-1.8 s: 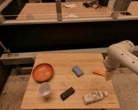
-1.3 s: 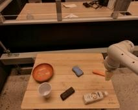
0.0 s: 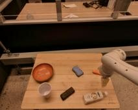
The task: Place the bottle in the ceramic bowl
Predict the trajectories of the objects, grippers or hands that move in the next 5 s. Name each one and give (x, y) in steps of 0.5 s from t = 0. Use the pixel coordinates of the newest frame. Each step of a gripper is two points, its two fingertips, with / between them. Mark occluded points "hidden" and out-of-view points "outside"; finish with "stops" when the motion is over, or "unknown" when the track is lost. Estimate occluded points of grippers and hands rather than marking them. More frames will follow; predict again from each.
white labeled plastic bottle: (95, 98) (95, 98) (95, 98) (95, 98) (95, 98) (95, 97) (95, 98) (94, 95) (93, 91) (91, 86) (85, 84)
robot's right gripper: (103, 86)/(98, 71) (102, 90)/(97, 74) (102, 94)/(96, 78) (103, 97)/(96, 81) (104, 101)/(97, 84) (103, 103)/(97, 89) (102, 101)/(98, 93) (101, 95)/(100, 92) (101, 88)/(100, 86) (96, 83)/(95, 81) (90, 80)/(89, 78)

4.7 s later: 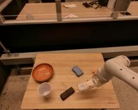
white labeled plastic bottle: (89, 85) (83, 83) (77, 81) (73, 78) (69, 76) (66, 74) (62, 73) (60, 71) (56, 70) (53, 70) (49, 70)
robot's right gripper: (95, 81)/(94, 80) (88, 79)/(88, 78) (82, 75)/(81, 74) (78, 73)/(77, 71) (75, 71)/(74, 69) (72, 69)/(71, 68) (68, 68)/(67, 66) (65, 66)/(64, 65) (62, 64)/(61, 63) (59, 62)/(58, 61) (54, 63)/(53, 62)

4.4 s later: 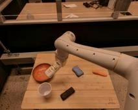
white labeled plastic bottle: (53, 69) (50, 70) (46, 71) (44, 72) (43, 72) (43, 73) (43, 74) stops
robot's right gripper: (60, 63)/(59, 62) (54, 63)/(53, 62) (50, 63)/(49, 63) (48, 64)/(47, 63) (48, 65)/(46, 64) (48, 66)/(45, 65) (47, 67)/(44, 65) (48, 67)/(44, 65) (48, 68)/(43, 65) stops

